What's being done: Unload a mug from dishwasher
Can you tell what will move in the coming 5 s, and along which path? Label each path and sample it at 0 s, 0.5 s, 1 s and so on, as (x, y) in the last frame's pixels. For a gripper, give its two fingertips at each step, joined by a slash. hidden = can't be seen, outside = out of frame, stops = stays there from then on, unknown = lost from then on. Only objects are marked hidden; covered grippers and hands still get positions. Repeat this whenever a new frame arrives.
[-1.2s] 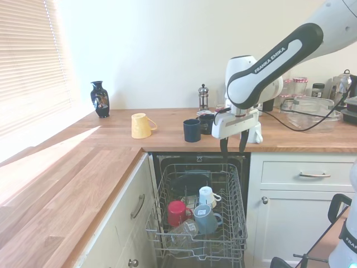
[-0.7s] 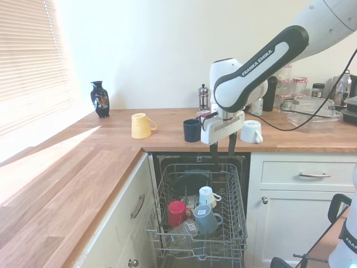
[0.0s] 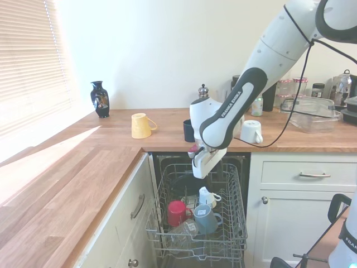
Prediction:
blue-gray mug: (207, 219) (207, 219) (207, 219) (207, 219) (207, 219) (206, 219) (205, 219) (204, 219) (202, 216) (200, 212) (198, 208)
gripper: (220, 179)/(211, 191) (216, 192)/(209, 205) (213, 202)/(207, 216) (215, 210)/(210, 224) (216, 214)/(212, 228) (217, 217)/(213, 231) (217, 216)/(213, 230) (216, 221)/(213, 230) (215, 224)/(214, 227) (214, 222)/(214, 223) (211, 212)/(210, 213)

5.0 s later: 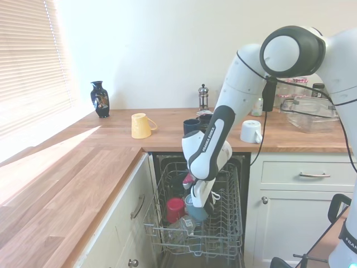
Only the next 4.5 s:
blue-gray mug: (198, 208) (190, 189) (184, 168) (193, 149) (213, 141) (223, 139) (221, 135) (217, 134) stops
gripper: (211, 212)/(210, 213) (199, 194)/(199, 195) (195, 170)/(195, 171) (204, 152)/(203, 153) (224, 144)/(223, 144) (231, 150)/(230, 151) (229, 144)/(228, 144) (224, 144)/(223, 145) (224, 141)/(223, 142) (229, 125)/(222, 127)

